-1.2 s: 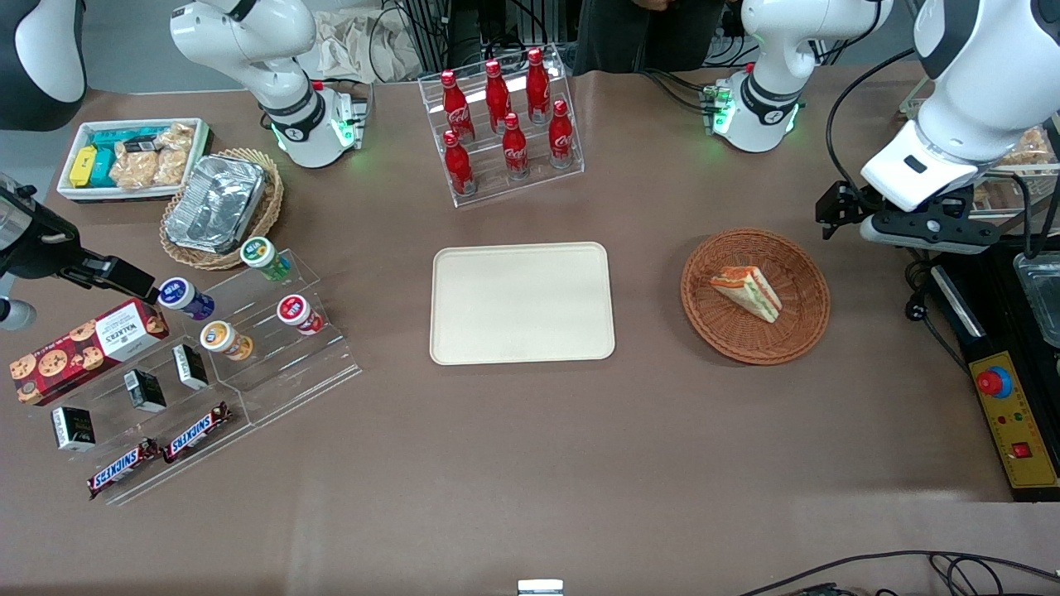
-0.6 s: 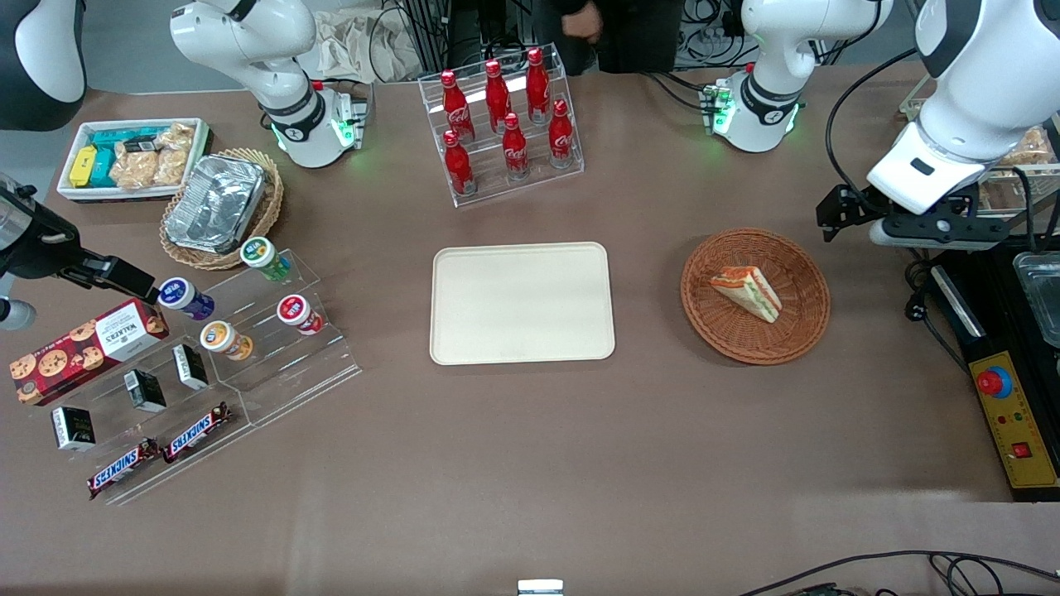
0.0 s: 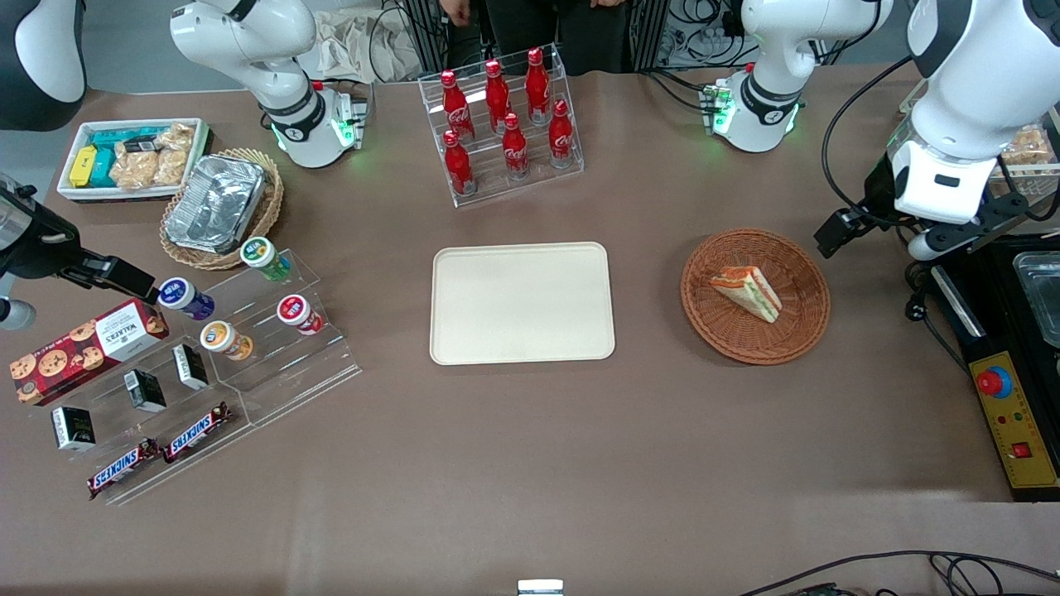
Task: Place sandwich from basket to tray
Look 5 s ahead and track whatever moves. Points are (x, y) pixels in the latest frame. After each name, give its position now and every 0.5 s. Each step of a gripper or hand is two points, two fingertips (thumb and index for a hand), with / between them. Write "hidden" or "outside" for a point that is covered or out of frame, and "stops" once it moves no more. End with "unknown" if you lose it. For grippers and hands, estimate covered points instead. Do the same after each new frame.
triangular sandwich: (749, 291) (749, 291) (749, 291) (749, 291) (749, 291) (749, 291) (748, 294) (751, 298) (747, 295) (712, 284) (657, 287)
hand on the left: (465, 17)/(460, 25) (486, 16)/(481, 25) (591, 22)/(585, 33) (574, 16)/(569, 25) (501, 7)/(497, 15) (461, 8)/(457, 15) (511, 18)/(507, 28) (565, 25)/(560, 36) (544, 25)/(539, 37) (484, 24)/(479, 36) (468, 17)/(464, 28)
hand on the right: (598, 3)/(606, 7) (604, 7)/(612, 15) (689, 7)/(696, 14) (696, 16)/(702, 26) (637, 24)/(643, 37) (575, 22)/(582, 34) (623, 22)/(628, 34) (677, 20)/(682, 31) (660, 20)/(664, 31) (601, 27)/(608, 40) (583, 19)/(590, 31)
gripper: (826, 254)/(877, 229) (813, 268)/(841, 226) (783, 291)/(802, 247) (759, 296)/(777, 258) (745, 303)/(762, 267) (738, 309)/(756, 274) (736, 310)/(751, 284) (741, 307)/(749, 295) (745, 292)/(752, 285) (691, 268)/(701, 264) (609, 254)/(620, 253)

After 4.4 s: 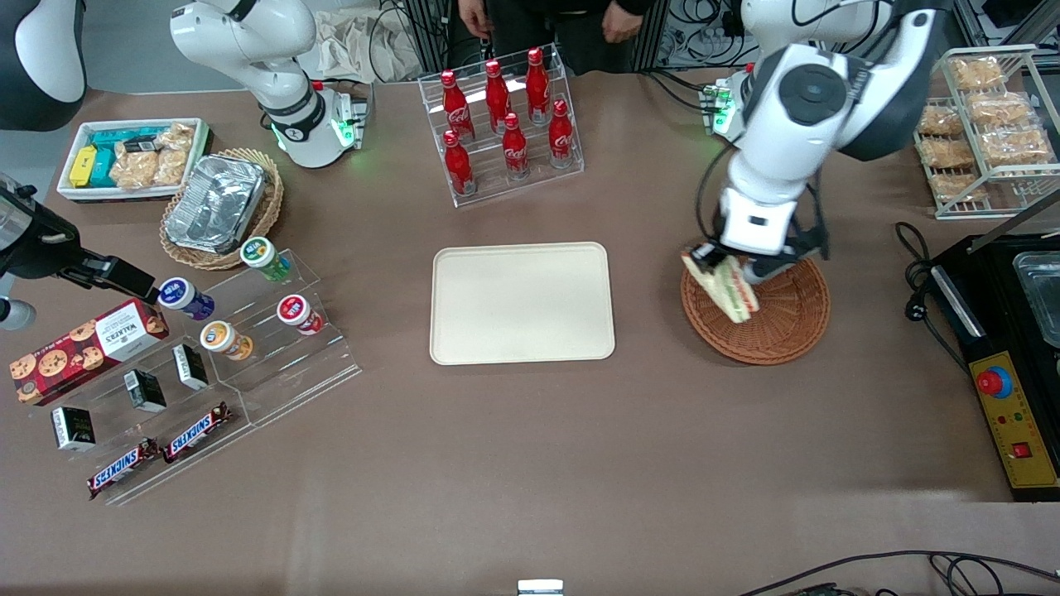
triangular sandwich: (724, 283) (668, 286) (613, 289) (600, 293) (601, 295) (595, 294) stops
hand on the left: (487, 25)/(482, 38) (471, 18)/(467, 30) (455, 12)/(451, 22) (457, 9)/(453, 17) outside outside outside outside outside (474, 65)/(462, 76) (498, 62)/(487, 74)
hand on the right: (605, 28)/(611, 41) (586, 21)/(594, 33) (568, 14)/(576, 24) (573, 8)/(581, 17) (592, 10)/(599, 19) (560, 11)/(560, 18) (532, 11)/(526, 19) (546, 12)/(542, 21) (568, 13)/(568, 23) (591, 15)/(595, 24) (624, 11)/(630, 20)
gripper: (709, 273)/(718, 268) (622, 256)/(632, 254) (588, 269)/(598, 269) (591, 281)/(600, 281) (590, 283)/(599, 283) (584, 282)/(593, 283) (580, 284)/(592, 285) (575, 286)/(618, 286) (638, 283)/(693, 281) (767, 275)/(827, 278) (832, 252)/(896, 251)

